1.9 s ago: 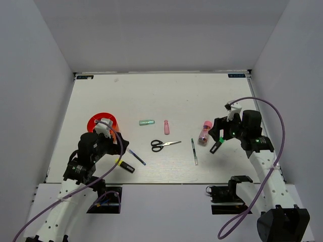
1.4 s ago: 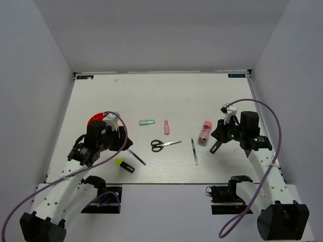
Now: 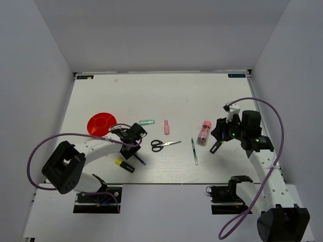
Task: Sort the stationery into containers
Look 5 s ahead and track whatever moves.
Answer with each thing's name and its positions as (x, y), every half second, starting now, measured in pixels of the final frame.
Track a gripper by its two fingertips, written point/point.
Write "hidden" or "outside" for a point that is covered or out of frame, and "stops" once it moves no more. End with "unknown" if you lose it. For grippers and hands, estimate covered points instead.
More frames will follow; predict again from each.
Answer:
blue pen: (136, 156) (136, 156) (137, 156) (142, 153) hidden hidden hidden hidden hidden hidden hidden
robot's left gripper: (130, 155)/(136, 151) (131, 155)/(135, 151) (135, 153)/(136, 152) (141, 151)/(142, 150) (111, 122)/(112, 122) (86, 117)/(87, 116) (77, 115)/(78, 114) (81, 111)/(82, 111) (85, 116)/(86, 115) (86, 120)/(87, 119) (83, 123)/(90, 119)
robot's right gripper: (212, 132)/(219, 130) (212, 132)/(219, 129) (212, 132)/(220, 129) (210, 132)/(223, 128) (215, 131)/(216, 130) (211, 131)/(213, 130) (204, 137)/(207, 134) (203, 139)/(206, 135) stops

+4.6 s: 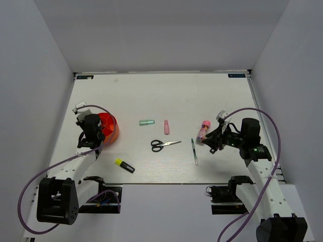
green pen: (194, 152) (194, 152) (194, 152) (194, 152) (194, 152) (194, 152) (193, 151) (188, 151) (181, 153) (161, 150) hidden
robot's left gripper: (86, 121)/(88, 120) (85, 122)/(88, 120) (123, 117)/(130, 116) (174, 133)/(179, 134) (190, 144)/(198, 145) (189, 146)/(196, 145) (191, 145)/(195, 145) (181, 148)/(184, 148) (182, 149)/(182, 149) (167, 148)/(167, 148) (104, 122)/(104, 121)
robot's right gripper: (202, 140)/(205, 136) (202, 140)/(206, 135) (208, 133)/(214, 131) (218, 132)/(218, 132) (222, 129)/(227, 129) (223, 128)/(229, 128) (224, 127)/(229, 128) (224, 127)/(229, 127) (224, 127)/(229, 127) (223, 127)/(228, 127) (220, 128)/(225, 128)

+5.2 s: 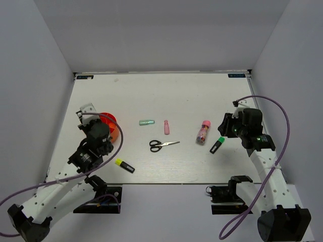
robot's left gripper: (89, 117)/(89, 117) (73, 121)/(73, 121) (80, 117)/(80, 117) (79, 115)/(79, 115) (82, 119)/(83, 119) (85, 122)/(90, 120) (112, 131)/(117, 129) (119, 165)/(132, 162) (122, 163)/(133, 156) (117, 166)/(126, 158) (119, 163)/(127, 158)
robot's right gripper: (219, 128)/(224, 128) (217, 128)/(223, 128) (217, 129)/(222, 129) (216, 129)/(222, 129) (216, 130)/(222, 129) (213, 130)/(222, 129) (209, 133)/(217, 131) (210, 128)/(219, 128) stops

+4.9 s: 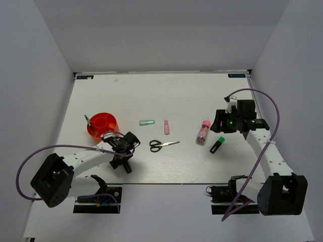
yellow-capped highlighter: (125, 164) (127, 163) hidden (106, 117) (105, 119) (104, 121) (105, 125) (108, 130) hidden hidden hidden
robot's left gripper: (118, 164)/(126, 158) (123, 161)/(128, 158) (125, 137)/(131, 136) (106, 116)/(112, 116) (103, 114)/(108, 113) (102, 118)/(107, 117) (103, 122)/(108, 121) (99, 123)/(110, 122) (114, 120)/(121, 119) (119, 145)/(132, 146) (120, 145)/(133, 147)
robot's right gripper: (211, 128)/(220, 128) (211, 128)/(220, 127) (215, 129)/(215, 129) (211, 130)/(211, 130) (210, 129)/(210, 129) (210, 130)/(210, 130) (209, 129)/(209, 129) (208, 130)/(209, 130) (215, 131)/(217, 131) (217, 142)/(228, 144) (217, 140)/(227, 142)

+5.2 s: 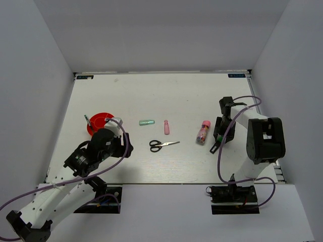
green-capped highlighter: (217, 145) (213, 137) (198, 116) (153, 103) (118, 107) (98, 111) (98, 119) hidden hidden hidden hidden
robot's left gripper: (120, 145)/(133, 147) (119, 145)/(132, 147) (116, 135)/(130, 138) (115, 121)/(129, 123) (110, 117)/(123, 120) (110, 119)/(124, 123) (108, 120)/(122, 124) (107, 123)/(121, 127) (107, 124)/(121, 128) (117, 125)/(117, 125) (132, 130)/(144, 136)
robot's right gripper: (217, 140)/(225, 142) (217, 141)/(220, 142) (197, 113)/(201, 113) (145, 97)/(147, 96) (110, 100)/(111, 98) (92, 109)/(94, 106) (95, 119)/(97, 117) (97, 127)/(99, 125) (94, 134)/(98, 127) (97, 112)/(97, 112) (166, 112)/(166, 112)

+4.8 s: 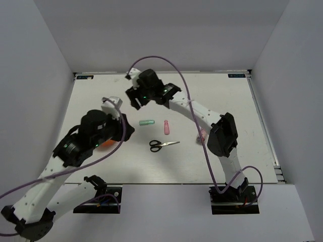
robot's left gripper: (126, 126)/(134, 129) (147, 127)/(153, 132) (151, 114)/(156, 119) (147, 120)/(152, 126) (145, 121)/(147, 124) (136, 111)/(139, 113) (112, 103)/(116, 103) (107, 109)/(111, 109) (103, 110)/(114, 109) (118, 100)/(119, 100) (158, 125)/(166, 125)
robot's right gripper: (132, 104)/(140, 97) (179, 128)/(180, 127) (190, 128)/(190, 128) (192, 126)/(192, 126) (192, 125)/(192, 125) (192, 126)/(192, 126) (191, 127)/(191, 127) (191, 128)/(191, 128) (191, 129)/(191, 128) (195, 126)/(195, 126) (205, 120)/(208, 120)

